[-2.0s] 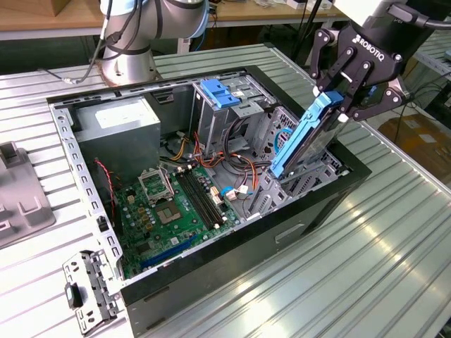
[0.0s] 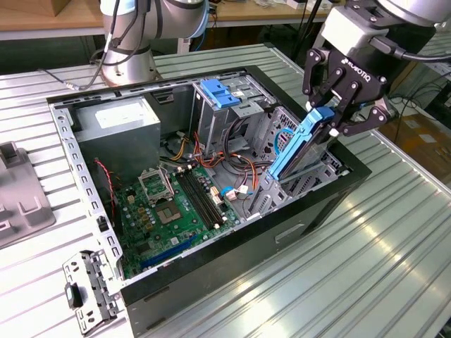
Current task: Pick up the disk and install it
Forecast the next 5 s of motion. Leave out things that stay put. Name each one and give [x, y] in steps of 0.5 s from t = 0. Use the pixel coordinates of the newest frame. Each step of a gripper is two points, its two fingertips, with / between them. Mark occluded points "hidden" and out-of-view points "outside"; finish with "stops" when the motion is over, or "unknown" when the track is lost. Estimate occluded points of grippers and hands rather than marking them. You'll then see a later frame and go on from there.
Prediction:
hard disk in blue caddy: [303, 150] [299, 157] [295, 164] [291, 171] [288, 178] stops
gripper: [311, 121]/[323, 134] [311, 123]/[323, 136] [310, 124]/[322, 136] [309, 121]/[324, 138] [310, 124]/[322, 137] [315, 130]/[317, 131] [316, 130]/[316, 131] stops

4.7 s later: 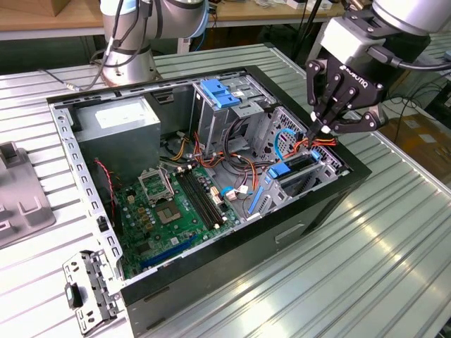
gripper: [317, 132]/[317, 132] [318, 133]/[318, 133] [320, 134]/[321, 134] [323, 134]/[323, 134] [323, 137]/[323, 137] [324, 138]/[324, 139] [324, 139]/[325, 139] stops

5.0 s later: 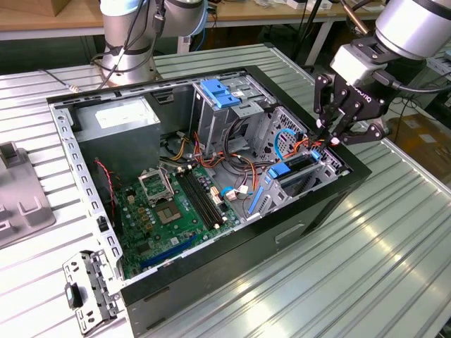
gripper: [324, 138]/[327, 141] [321, 135]/[330, 144] [322, 135]/[330, 144] [322, 135]/[330, 144] [324, 135]/[332, 144] [326, 134]/[335, 143] [331, 134]/[339, 142] [334, 133]/[342, 141] [339, 132]/[349, 140] stops

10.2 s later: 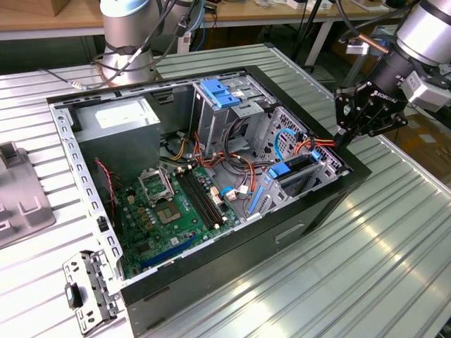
red and yellow power cable: [310, 144] [310, 142] [309, 141] [309, 140] [308, 139] [305, 139] [302, 140] [298, 141] [295, 142] [291, 143] [288, 145]
gripper: [343, 138]/[347, 139] [343, 138]/[347, 139] [343, 135]/[347, 136] [342, 133]/[346, 134] [341, 131]/[345, 132] [340, 129]/[344, 130] [339, 127]/[343, 129] [332, 130]/[336, 131] [327, 133]/[331, 134] [323, 135]/[327, 136] [319, 137]/[322, 139]

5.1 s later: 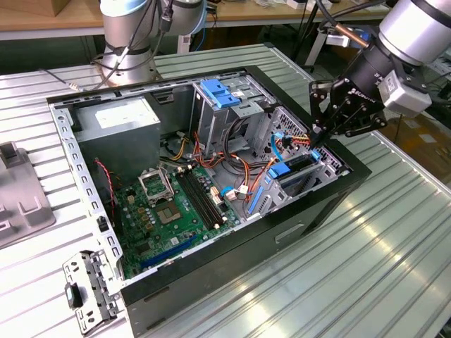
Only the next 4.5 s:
red and yellow power cable: [288, 145] [284, 147] [281, 149] [278, 151] [274, 152] [273, 153] [271, 154] [269, 155] [267, 156] [264, 157]
blue SATA cable: [276, 146] [273, 147] [271, 148] [269, 150] [268, 151] [267, 151] [265, 152] [264, 153] stops
gripper: [318, 137]/[322, 139] [314, 139]/[318, 141] [309, 141]/[313, 143] [305, 143]/[309, 145] [301, 145]/[305, 146] [298, 146]/[303, 148] [296, 147]/[300, 149] [294, 148]/[298, 150] [291, 149]/[296, 151] [288, 151]/[292, 152]

